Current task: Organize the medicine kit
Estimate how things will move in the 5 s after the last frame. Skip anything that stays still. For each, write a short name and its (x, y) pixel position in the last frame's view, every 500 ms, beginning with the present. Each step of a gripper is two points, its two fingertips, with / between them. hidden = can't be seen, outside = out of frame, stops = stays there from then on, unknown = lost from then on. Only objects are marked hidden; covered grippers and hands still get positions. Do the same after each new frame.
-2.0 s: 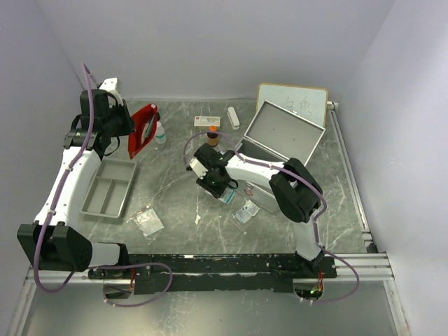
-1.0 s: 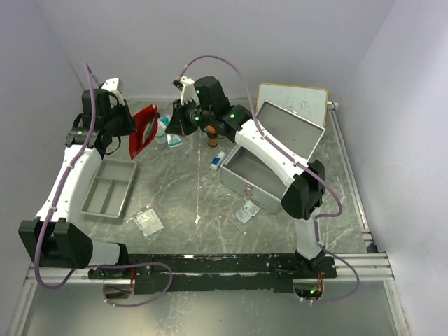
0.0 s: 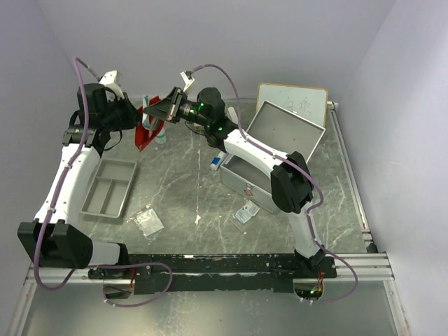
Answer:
teal and white packet: (146, 112) (149, 107) (151, 115) (154, 120) (154, 122) stops
clear bag of blue-printed wipes: (244, 214) (244, 214) (244, 214) (244, 214) (244, 214) (244, 214) (244, 214) (244, 214) (234, 213) (189, 194) (225, 202)
robot's right gripper: (144, 110)/(145, 110) (146, 105)/(146, 106) (149, 113)/(149, 113) (153, 108)/(159, 109) (207, 158)/(218, 155) (221, 214)/(231, 206) (235, 220)/(244, 212) (228, 226)/(236, 217) (239, 223)/(240, 222) (187, 183)/(188, 183) (212, 208)/(213, 208)

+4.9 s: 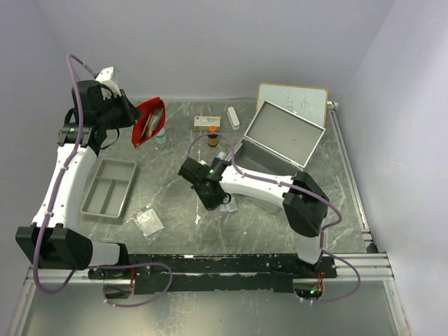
clear bag of blue-printed wipes: (225, 202) hidden (194, 209) (194, 209) hidden (193, 212) hidden hidden hidden hidden hidden
robot's right gripper: (212, 207)/(213, 207) (184, 189)/(185, 188) (209, 219)/(215, 215) (200, 200)/(210, 192) (190, 216)/(195, 205) (189, 221)/(192, 210) (191, 214)/(191, 214) (189, 219)/(192, 211) (191, 211)/(191, 210) (189, 215)/(191, 211) (188, 214)/(189, 213)

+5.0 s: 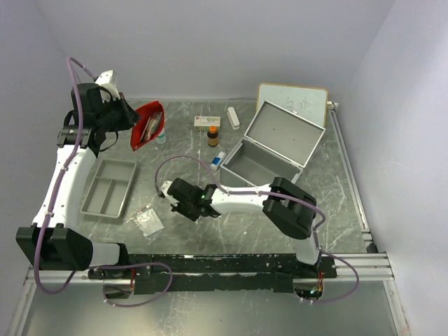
red first-aid pouch: (148, 125) (147, 127) (150, 130) (150, 127) (150, 122) (151, 120) (152, 118) (153, 114) (153, 115) (150, 118) (150, 118)
clear bag of blue-printed wipes: hidden hidden (167, 136) (160, 125) (155, 117) (151, 112) (151, 113) (151, 115) (159, 119) (156, 122) (158, 123)
robot's left gripper: (138, 116)/(138, 116) (137, 117)/(137, 117) (141, 122)/(141, 122) (143, 118)/(143, 118) (141, 112)/(141, 112) (141, 111)/(141, 111) (143, 107)/(143, 107) (144, 105)/(144, 105) stops
robot's right gripper: (189, 214)/(189, 214) (183, 158)/(184, 157) (165, 136)/(165, 136) (157, 113)/(157, 113) (153, 103)/(153, 103) (148, 94)/(149, 94) (146, 104)/(146, 104) (144, 105)/(145, 105) (158, 113)/(159, 114) (149, 114)/(149, 114) (148, 114)/(149, 114)

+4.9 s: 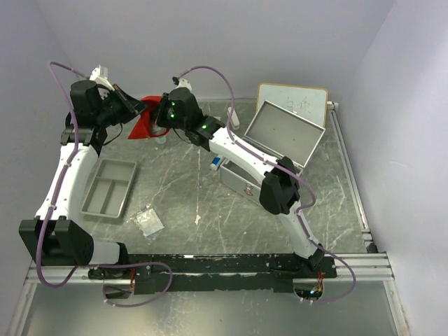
red first-aid pouch: (150, 118) (153, 120) (155, 117) (141, 110) (132, 110) (130, 114) (131, 115) (132, 115) (133, 116) stops
teal and white packet: hidden hidden (162, 121) (149, 113) (141, 113) (139, 117) (140, 117) (141, 118) (142, 119) stops
clear bag of blue-printed wipes: (158, 123) hidden (158, 119) (145, 111) (137, 111) (136, 115) (137, 115) (138, 116) stops
clear bag of white gauze: (148, 221) (148, 221) (148, 221) (148, 221) (148, 221) (148, 221) (148, 221) (148, 222) (159, 217) (175, 202) (179, 198)
robot's left gripper: (146, 105)/(146, 105) (146, 105)/(146, 105) (146, 105)/(146, 105) (130, 101)/(130, 101) (120, 100)/(120, 100) (121, 102)/(121, 102) (122, 102)/(122, 102) (123, 102)/(123, 102) stops
robot's right gripper: (149, 115)/(149, 115) (145, 116)/(156, 117) (159, 102)/(173, 102) (177, 178)/(191, 173) (164, 210)/(175, 202) (155, 226)/(164, 217) (149, 225)/(158, 217) (155, 224)/(161, 219) (168, 217)/(169, 217) (186, 195)/(187, 195) (178, 192)/(187, 187)

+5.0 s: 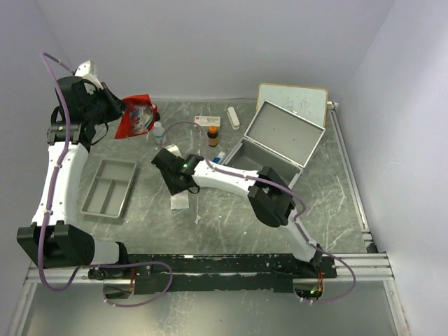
red first-aid pouch: (136, 117) (136, 117) (136, 118) (136, 118) (136, 119) (138, 119) (143, 119) (145, 118) stops
clear bag of blue-printed wipes: (141, 118) (141, 118) (141, 118) (141, 118) (141, 119) (143, 119) (147, 120) hidden (150, 121) stops
clear bag of white gauze: (179, 198) (179, 199) (178, 200) (177, 201) (180, 193) (165, 126) (145, 123) (140, 121) (143, 117) (144, 114) (146, 116)
robot's left gripper: (126, 105)/(126, 105) (126, 105)/(126, 105) (126, 105)/(126, 105) (126, 106)/(126, 106) (126, 106)/(126, 106) (127, 106)/(127, 106) (135, 107)/(135, 107) stops
robot's right gripper: (175, 191)/(184, 186) (169, 201)/(179, 196) (169, 203)/(180, 197) (173, 202)/(175, 201) (176, 193)/(176, 193) (162, 119)/(162, 119) (142, 120)/(142, 120) (139, 119)/(140, 120) (143, 113)/(143, 113) stops

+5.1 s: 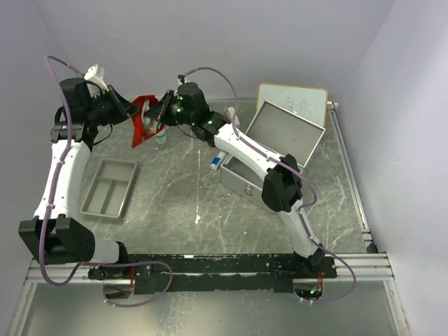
red first-aid pouch: (148, 120) (145, 120) (148, 123) (151, 126) (155, 129) (158, 132) (155, 130) (153, 129) (163, 127) (174, 95) (182, 72)
clear bag of blue-printed wipes: (150, 123) (149, 124) (152, 127) (155, 130) (158, 133) (161, 136) (158, 134) (157, 131) (164, 130) (174, 94) (181, 67)
clear bag of white gauze: (147, 116) (148, 121) (151, 125) (154, 128) (157, 131) (160, 135) (158, 133) (157, 131) (163, 130) (172, 93) (178, 66)
robot's left gripper: (138, 108)/(138, 108) (138, 108)/(138, 108) (139, 108)/(139, 108) (148, 107)/(148, 107) (155, 109)/(155, 109) (157, 119)/(157, 119) (157, 120)/(157, 120) (161, 121)/(161, 121) (145, 100)/(155, 107) (116, 85)/(129, 88) (129, 76)/(134, 86)
robot's right gripper: (146, 114)/(146, 115) (142, 117)/(150, 120) (146, 108)/(156, 111) (164, 116)/(182, 109) (197, 156)/(209, 130) (184, 138)/(192, 108) (175, 143)/(179, 113) (173, 128)/(173, 128) (181, 131)/(182, 130) (203, 88)/(204, 87) (194, 87)/(194, 86)

